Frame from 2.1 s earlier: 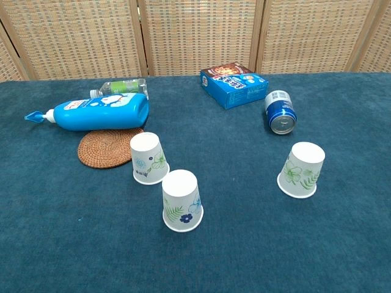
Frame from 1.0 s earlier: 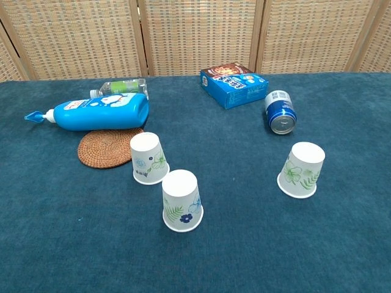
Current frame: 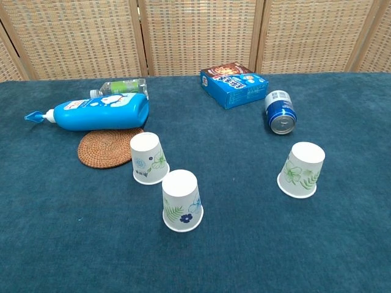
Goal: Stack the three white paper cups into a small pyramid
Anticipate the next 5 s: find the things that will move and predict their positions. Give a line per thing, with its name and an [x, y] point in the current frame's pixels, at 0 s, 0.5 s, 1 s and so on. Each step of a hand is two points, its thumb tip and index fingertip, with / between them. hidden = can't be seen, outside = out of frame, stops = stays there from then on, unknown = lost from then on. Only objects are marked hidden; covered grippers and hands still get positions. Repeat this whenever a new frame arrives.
white floral paper cup: [182, 201] [182, 201] [182, 201] [182, 201] [182, 201] [182, 201] [177, 205] [178, 184] [181, 154] [181, 154] [175, 148]
white floral paper cup: [149, 159] [149, 159] [149, 159] [149, 159] [149, 159] [149, 159] [149, 159] [149, 159] [147, 156] [143, 156] [139, 156]
left robot hand: outside outside [45, 165]/[91, 103] [101, 172]/[147, 123] [131, 191]/[176, 149] [153, 201]/[194, 162] [162, 207]/[183, 178] [163, 187]/[181, 159] [169, 157]/[181, 129] [171, 156]/[181, 131] [165, 151]/[173, 125]

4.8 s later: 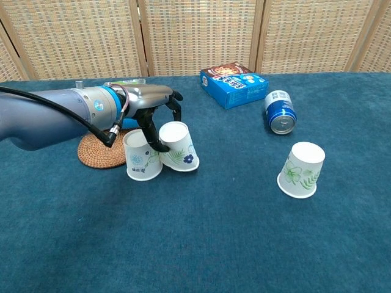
white floral paper cup: [178, 147] [170, 150] stops
white floral paper cup: [301, 170] [301, 170] [301, 170] [301, 170] [301, 170] [301, 170] [301, 170] [301, 170] [301, 170] [291, 160] [248, 118]
left robot hand: [169, 150]/[177, 124] [160, 153]/[167, 126] [155, 134]/[175, 95] [75, 103]/[98, 45] outside outside outside outside outside outside outside
right robot hand: outside outside outside outside outside outside [356, 168]/[320, 108] [327, 177]/[297, 128] [322, 181]/[300, 142] [306, 168]/[292, 134] [263, 125]/[248, 87]

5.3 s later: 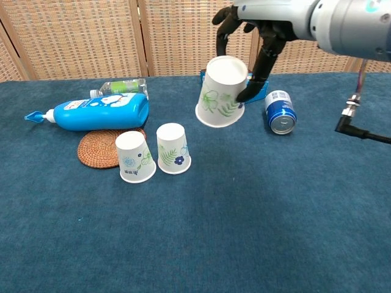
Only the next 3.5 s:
white floral paper cup: [222, 92] [174, 106] [147, 117] [150, 120] stops
right robot hand: [238, 100]/[221, 59] [186, 112]/[172, 76] [155, 122]/[144, 89] [164, 126]/[148, 93] [197, 106]/[174, 57] [306, 86]/[279, 26] outside outside

